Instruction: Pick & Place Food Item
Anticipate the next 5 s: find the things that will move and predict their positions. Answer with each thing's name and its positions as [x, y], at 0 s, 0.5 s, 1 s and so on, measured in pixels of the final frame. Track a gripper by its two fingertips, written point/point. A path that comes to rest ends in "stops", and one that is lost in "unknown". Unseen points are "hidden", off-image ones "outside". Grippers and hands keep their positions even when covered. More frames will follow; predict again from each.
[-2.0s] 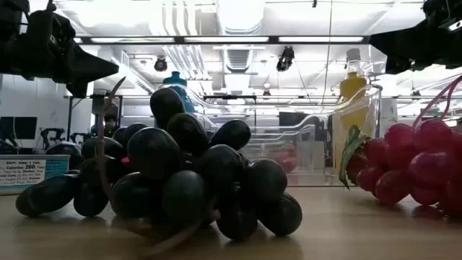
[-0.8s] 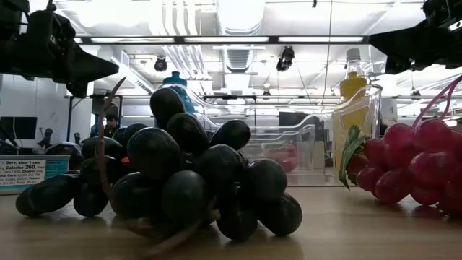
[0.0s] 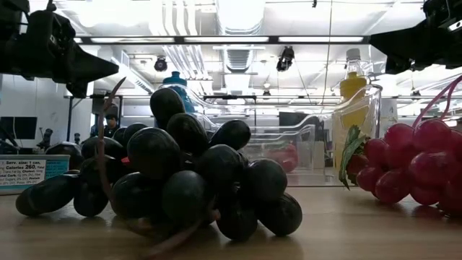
robot's right gripper: [368, 40]/[368, 40] [368, 40]/[368, 40] [368, 40]/[368, 40] [368, 40]/[368, 40] [370, 27]/[370, 27] outside outside outside outside outside [382, 16]/[382, 16]

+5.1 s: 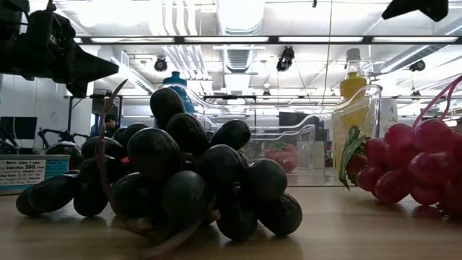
robot's left gripper: [119, 69]/[118, 68] [119, 69]/[118, 68] [119, 69]/[118, 68] [119, 69]/[118, 68] [119, 69]/[118, 68] [119, 69]/[118, 68] [113, 32]/[112, 31] outside outside stops
robot's right gripper: [381, 19]/[381, 19] [375, 23]/[375, 23] [365, 23]/[373, 30] [360, 22]/[375, 34] [361, 35]/[376, 43] [361, 35]/[376, 43] [361, 35]/[376, 43] [361, 35]/[376, 43] [361, 36]/[376, 44] [369, 62]/[381, 64] [367, 55]/[381, 61]

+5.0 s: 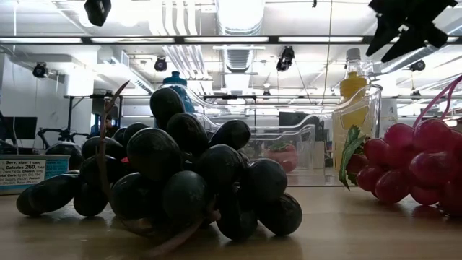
robot's right gripper: [367, 55]/[381, 61] [364, 45]/[372, 52] [358, 46]/[364, 50] [360, 48]/[373, 53] [355, 60]/[371, 64] [351, 59]/[369, 63] [348, 64]/[366, 66] [341, 71]/[360, 72] [336, 69]/[356, 71] [334, 71]/[354, 73] [337, 73]/[356, 74]

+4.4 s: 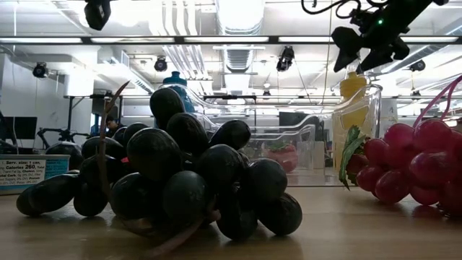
clear plastic bottle: [357, 108] [357, 108] [357, 108] [357, 108] [355, 108] [355, 108] [355, 108] [354, 104] [349, 86] [344, 68] [323, 55]
robot's right gripper: [334, 71]/[354, 73] [337, 73]/[356, 74] [338, 73]/[354, 74] [340, 73]/[352, 74] [341, 73]/[350, 74] [341, 73]/[350, 74] [341, 73]/[350, 74] [341, 72]/[350, 73] [339, 63]/[348, 64] [333, 35]/[341, 37] [318, 9]/[325, 13]

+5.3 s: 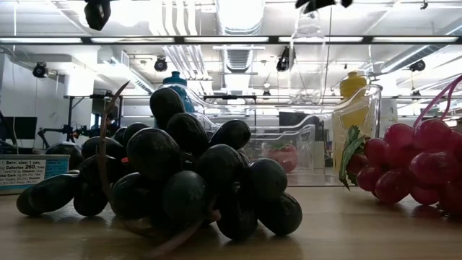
clear plastic bottle: [307, 50] [286, 73] [279, 90] [276, 104] [278, 111] [283, 112] stops
robot's right gripper: [294, 10]/[300, 14] [269, 39]/[275, 42] [259, 52]/[265, 55] [262, 69]/[268, 71] [266, 72]/[273, 74] [271, 76]/[278, 78] [271, 75]/[278, 77] [270, 74]/[279, 77] [269, 74]/[280, 77] [270, 70]/[282, 74] [273, 57]/[286, 63]

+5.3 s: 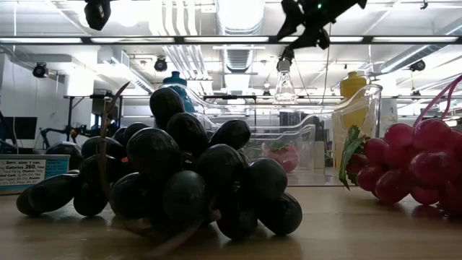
robot's left gripper: outside outside outside outside outside outside [169, 6]/outside [164, 15]/outside [164, 15]/outside [164, 16]/outside [165, 29]/[173, 14]
robot's right gripper: [276, 40]/[287, 48] outside/[289, 8] outside outside outside stops

